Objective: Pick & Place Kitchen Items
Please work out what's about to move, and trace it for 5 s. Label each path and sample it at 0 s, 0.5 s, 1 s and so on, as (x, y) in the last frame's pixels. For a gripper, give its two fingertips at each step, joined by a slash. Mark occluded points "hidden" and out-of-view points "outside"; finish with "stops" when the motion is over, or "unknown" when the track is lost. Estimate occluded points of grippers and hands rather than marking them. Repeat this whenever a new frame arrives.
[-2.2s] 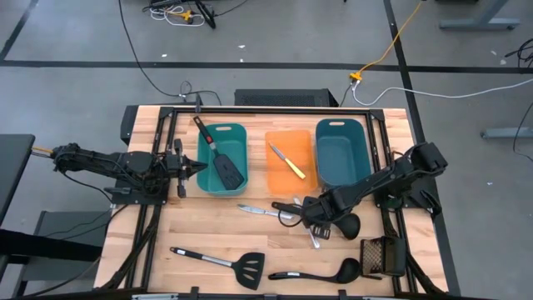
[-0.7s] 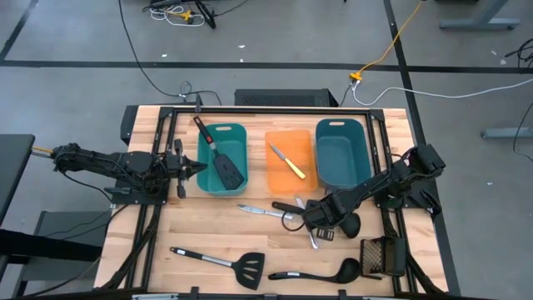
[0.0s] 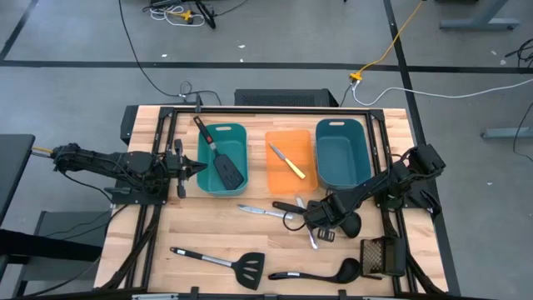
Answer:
black serving spoon with steel shaft: (323, 217) (316, 210) (315, 200) (339, 179) (356, 163) (352, 154) (347, 131) (342, 134) (340, 142) (339, 147) (339, 149)
robot's right gripper: (325, 220)/(326, 217) (318, 216)/(319, 212) (317, 204)/(317, 200) (337, 179)/(337, 175) (347, 169)/(347, 165) (346, 165)/(346, 162) (342, 133)/(345, 131) (338, 141)/(341, 139) (338, 148)/(341, 146) (337, 152)/(340, 150) (334, 153)/(341, 149)

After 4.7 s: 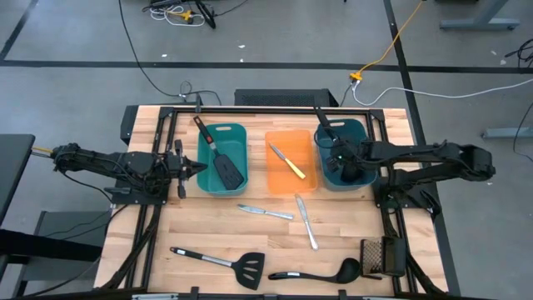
robot's left gripper: (208, 166)/(208, 167) (208, 166)/(208, 167) (208, 166)/(208, 167) (208, 166)/(208, 167) (209, 167)/(209, 168) (211, 169)/(212, 170) (212, 169)/(212, 170) (212, 169)/(212, 170) (212, 169)/(212, 170) (212, 169)/(212, 170) (213, 178)/(213, 179)
robot's right gripper: (337, 152)/(340, 150) (332, 151)/(339, 147) (320, 158)/(325, 151) (334, 184)/(339, 173) (343, 191)/(346, 180) (341, 190)/(344, 179) (336, 189)/(337, 187) (333, 187)/(333, 186) (330, 185)/(331, 179) (329, 169)/(329, 164) (339, 171)/(339, 171)

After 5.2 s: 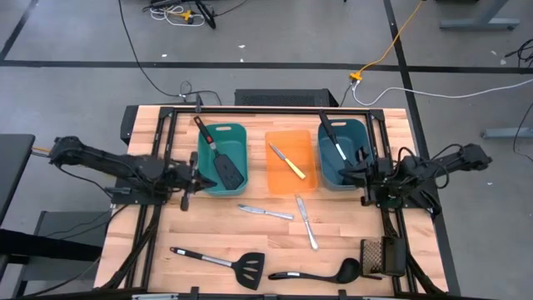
wide slotted spatula with steel shaft: (226, 264) (226, 264) (226, 264) (226, 264) (226, 264) (226, 264) (229, 263) (221, 240) (204, 212) (199, 176) (212, 119)
robot's left gripper: (218, 184)/(218, 185) (214, 220)/(213, 221) (207, 247)/(204, 257) (210, 248)/(205, 266) (208, 249)/(201, 266) (204, 247)/(200, 260) (203, 250)/(201, 255) (203, 234)/(201, 239) (195, 206)/(194, 212) (195, 173)/(195, 178) (190, 117)/(193, 122)

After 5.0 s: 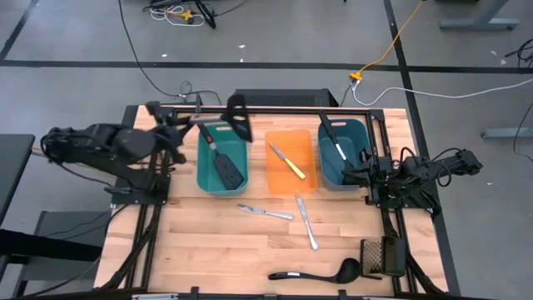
wide slotted spatula with steel shaft: (212, 119) (212, 112) (208, 119) (211, 136) (215, 151) (217, 157) (217, 161) stops
robot's left gripper: (190, 117)/(193, 122) (191, 99)/(191, 103) (187, 101)/(185, 104) (196, 120)/(193, 122) (202, 133)/(199, 135) (203, 133)/(198, 136) (200, 119)/(195, 124) (193, 131)/(194, 135) (192, 140)/(192, 141) (207, 157)/(207, 157) (210, 164)/(210, 164)

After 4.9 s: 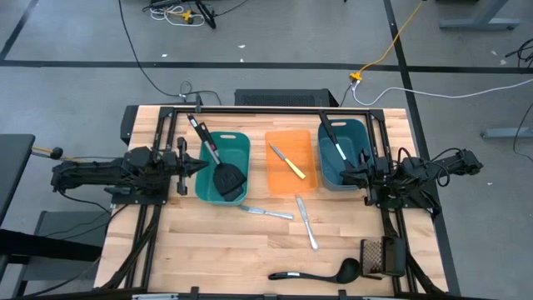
silver table knife: (265, 212) (265, 212) (265, 212) (265, 212) (265, 212) (265, 212) (265, 213) (265, 219) (266, 227) (268, 231) (269, 237)
robot's left gripper: (210, 163)/(210, 164) (207, 163)/(207, 163) (207, 163)/(207, 163) (207, 162)/(207, 163) (207, 162)/(207, 163) (207, 162)/(207, 163) (207, 162)/(207, 163) (205, 167)/(204, 168) (208, 182)/(207, 183) (226, 209)/(226, 209) (240, 235)/(240, 236)
robot's right gripper: (339, 175)/(339, 174) (328, 182)/(328, 181) (299, 210)/(300, 204) (283, 221)/(285, 211) (282, 223)/(285, 212) (285, 222)/(287, 212) (287, 222)/(288, 215) (290, 227)/(290, 223) (292, 234)/(293, 229) (293, 235)/(294, 230) (296, 242)/(296, 237)

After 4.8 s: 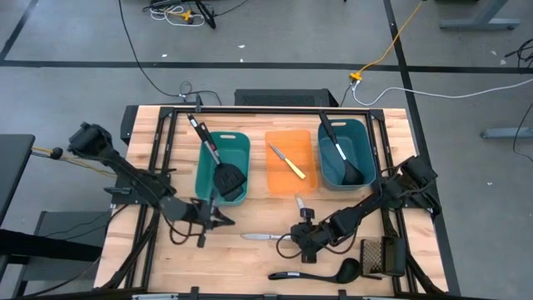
robot's left gripper: (235, 224)/(235, 225) (246, 243)/(246, 243) (245, 238)/(245, 238) (246, 238)/(246, 238) (245, 239)/(245, 239) (245, 238)/(245, 238) (244, 239)/(244, 239) (245, 240)/(245, 240) (241, 243)/(241, 244) (236, 237)/(236, 239) (231, 238)/(231, 238)

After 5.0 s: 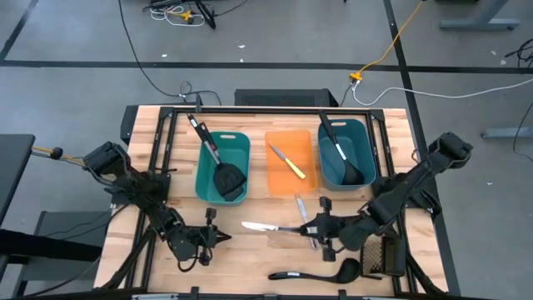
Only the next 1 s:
silver table knife: (274, 227) (279, 199) (284, 171)
robot's right gripper: (301, 233)/(301, 228) (297, 183)/(299, 178) (301, 173)/(304, 170)

